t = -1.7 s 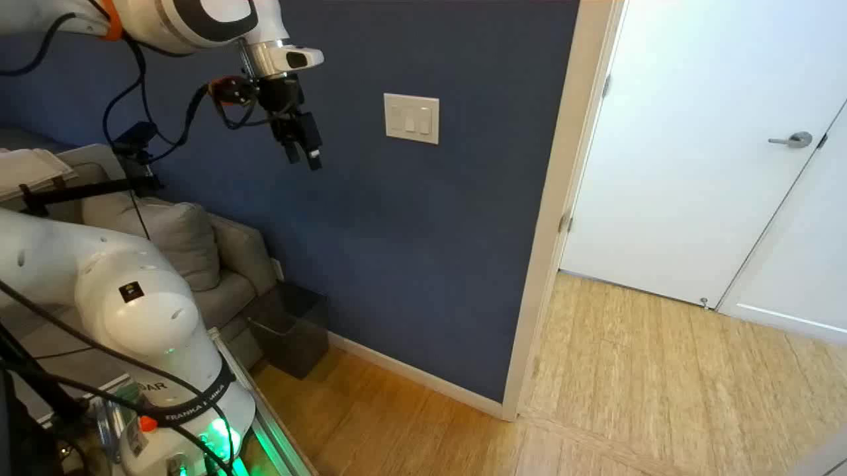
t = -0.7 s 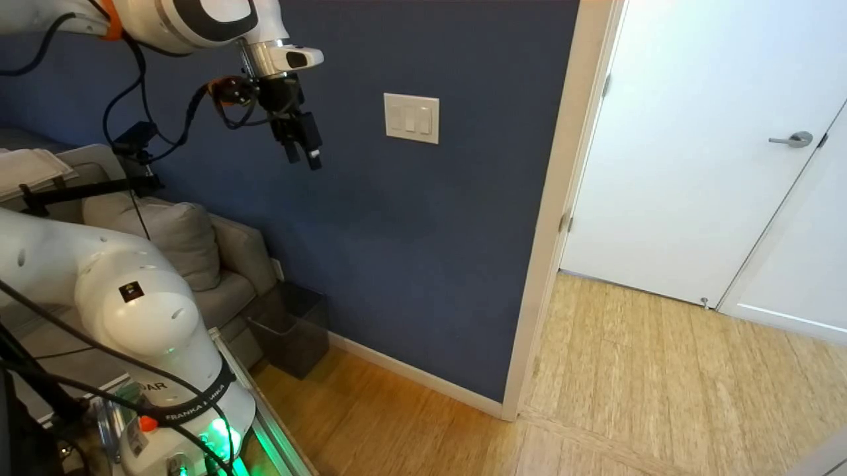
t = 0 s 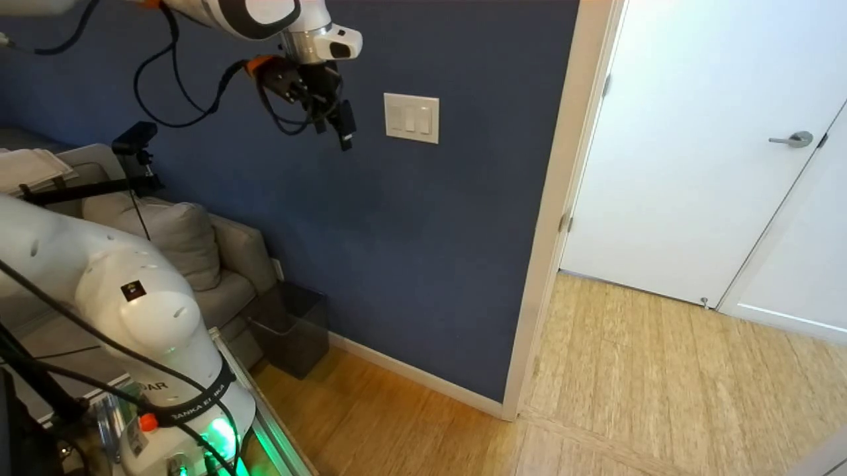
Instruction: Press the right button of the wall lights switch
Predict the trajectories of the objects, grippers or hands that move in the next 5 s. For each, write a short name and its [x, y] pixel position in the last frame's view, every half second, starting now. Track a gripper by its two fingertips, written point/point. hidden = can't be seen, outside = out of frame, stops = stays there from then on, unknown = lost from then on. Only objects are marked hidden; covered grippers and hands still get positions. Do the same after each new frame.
gripper: [347, 148]/[324, 133] [364, 136]/[342, 114] [392, 129]/[382, 118] [412, 126]/[412, 126] [426, 131]/[426, 130] stops

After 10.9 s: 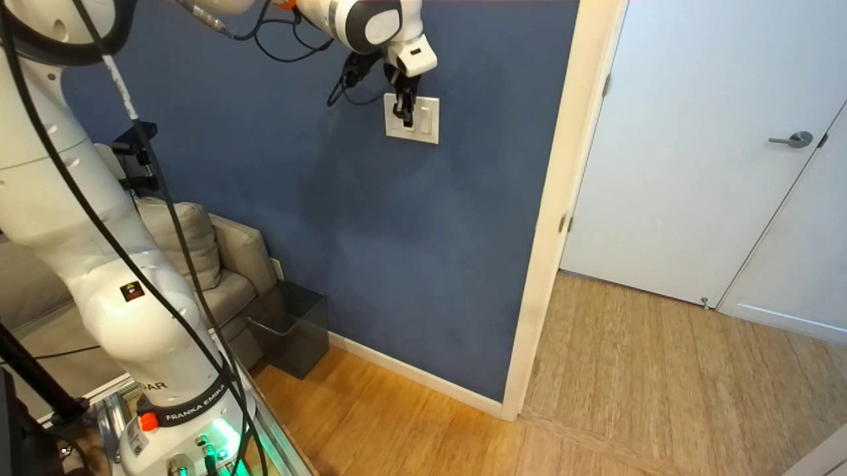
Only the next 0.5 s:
gripper: [409, 126]/[409, 125] [370, 108]/[369, 97]

